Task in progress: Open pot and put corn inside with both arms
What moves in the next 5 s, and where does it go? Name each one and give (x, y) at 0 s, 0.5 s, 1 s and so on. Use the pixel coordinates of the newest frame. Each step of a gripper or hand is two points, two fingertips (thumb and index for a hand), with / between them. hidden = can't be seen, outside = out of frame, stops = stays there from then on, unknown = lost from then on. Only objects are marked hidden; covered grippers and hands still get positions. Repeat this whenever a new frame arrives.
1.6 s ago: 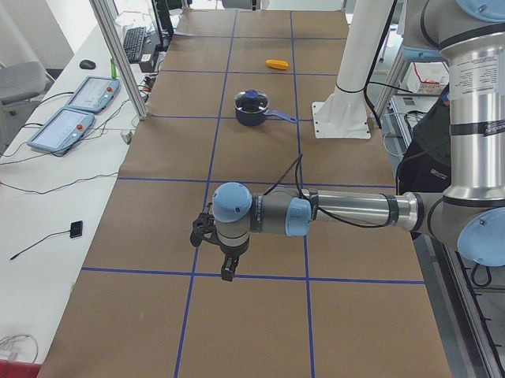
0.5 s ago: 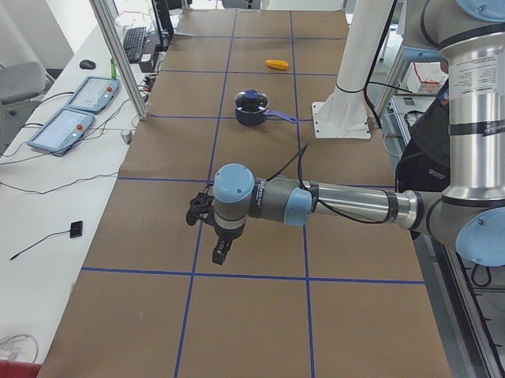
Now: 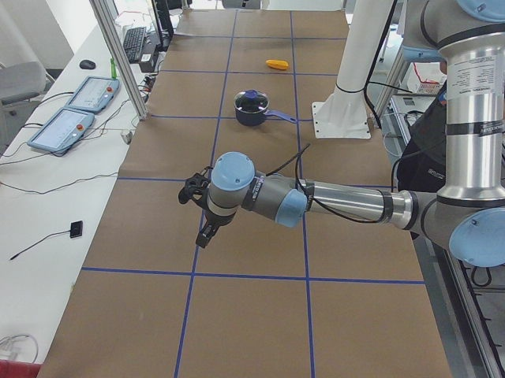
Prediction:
smartphone: hidden hidden (455, 66) (451, 70) (453, 80) (458, 92) (464, 105) (469, 113) (473, 110) (477, 112) (481, 113)
hand on the left: outside outside (462, 62)/(457, 59) (458, 66)/(451, 61) (464, 79)/(450, 74) (471, 91)/(455, 86) (478, 104)/(461, 98) (481, 111)/(464, 107) (476, 105)/(458, 106) outside outside
hand on the right: outside outside (464, 68)/(452, 72) (463, 74)/(443, 72) (468, 89)/(447, 86) (474, 102)/(452, 99) (480, 116)/(456, 113) (486, 125)/(461, 121) (491, 121)/(469, 117) (494, 123)/(472, 118) (498, 124)/(475, 120)
robot's left gripper: (204, 242)/(221, 219) (193, 206)/(209, 185) (201, 161)/(212, 142) (218, 130)/(226, 115) (235, 105)/(237, 91) (246, 98)/(243, 85) (255, 101)/(252, 89) (254, 102)/(252, 93) (254, 102)/(252, 93) (253, 101)/(251, 93) (254, 97)/(253, 89)
robot's right gripper: (243, 10)/(238, 3) (238, 10)/(235, 4) (235, 18)/(233, 12) stops

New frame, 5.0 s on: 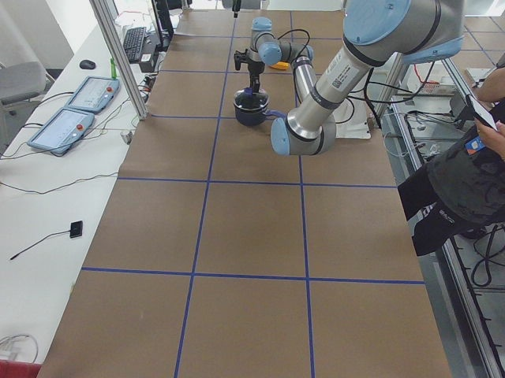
glass lid with blue knob: (251, 98) (248, 124) (244, 151) (248, 178) (254, 197) (256, 208) (258, 218) stops
smartphone: (481, 113) (482, 116) (482, 118) (481, 119) (480, 120) (478, 121) (477, 123) hidden hidden hidden hidden
hand on the right: (498, 124)/(475, 120) (498, 127)/(476, 124) (498, 129)/(476, 127) (497, 130)/(476, 129) (495, 129)/(474, 129) (492, 129)/(472, 131) (490, 129)/(471, 132) outside outside outside outside
robot's left gripper: (254, 97)/(253, 89) (251, 109)/(253, 101) (241, 144)/(246, 135) (246, 182)/(254, 173) (255, 209)/(263, 199) (256, 220)/(265, 209) (250, 218)/(262, 200) (237, 227)/(249, 207) (221, 262)/(237, 238) (222, 268)/(239, 244) (221, 266)/(238, 242)
robot's right gripper: (235, 21)/(233, 15) (235, 21)/(233, 15) (235, 21)/(234, 15) (235, 22)/(234, 16) (236, 22)/(234, 16) (236, 22)/(234, 16) (236, 22)/(234, 16) (236, 23)/(234, 16) (238, 29)/(237, 23) (253, 46)/(254, 39) (266, 63)/(267, 55)

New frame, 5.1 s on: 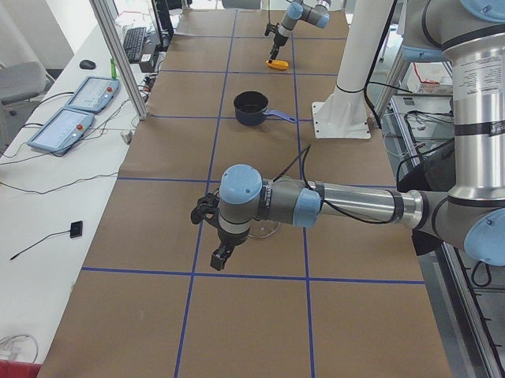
yellow corn cob: (277, 65) (273, 62) (270, 60) (266, 59) (246, 70) (247, 85) (249, 100) (250, 111) stops
robot's left gripper: (221, 266)/(238, 242) (221, 266)/(238, 242) (221, 266)/(238, 242) (222, 267)/(239, 243) (221, 267)/(238, 243) (220, 268)/(237, 243) (221, 268)/(237, 244) (222, 269)/(238, 245) (236, 274)/(248, 247) stops
robot's right gripper: (269, 66)/(270, 58) (275, 71)/(276, 64) (274, 68)/(274, 65) (259, 66)/(259, 62) (246, 80)/(245, 75) (244, 100)/(244, 95) (244, 107)/(245, 98) (220, 81)/(221, 71) (208, 42)/(207, 33) (220, 20)/(218, 13) (240, 8)/(238, 1)

